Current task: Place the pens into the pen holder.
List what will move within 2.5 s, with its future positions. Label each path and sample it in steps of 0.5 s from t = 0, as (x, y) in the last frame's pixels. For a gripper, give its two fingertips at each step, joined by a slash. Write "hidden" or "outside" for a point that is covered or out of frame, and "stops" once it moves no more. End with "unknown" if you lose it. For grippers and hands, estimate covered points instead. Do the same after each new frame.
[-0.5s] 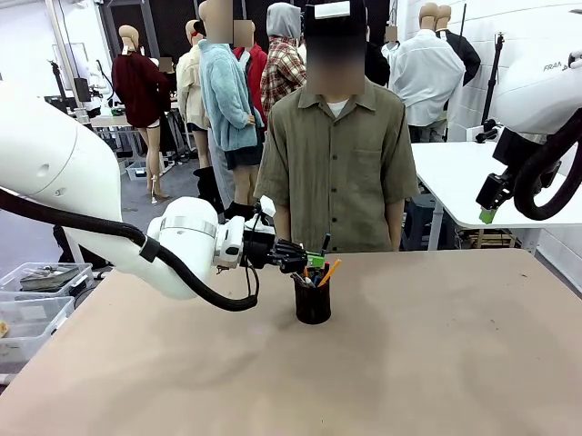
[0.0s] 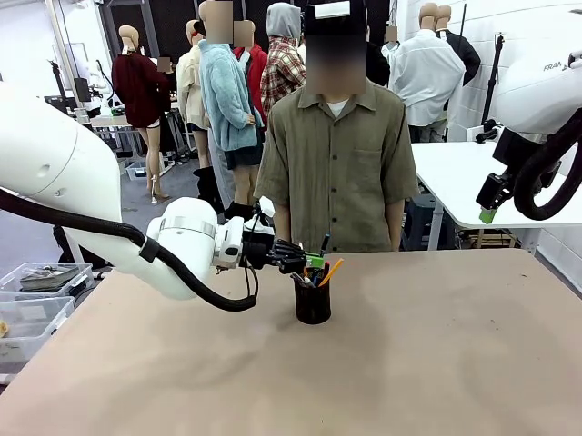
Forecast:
black pen: (321, 259) (322, 264) (319, 279) stops
robot's left gripper: (321, 262)/(320, 260) (321, 266)/(319, 261) (319, 262)/(315, 252) (301, 239)/(296, 229) (249, 227)/(243, 220) (209, 253)/(199, 248)

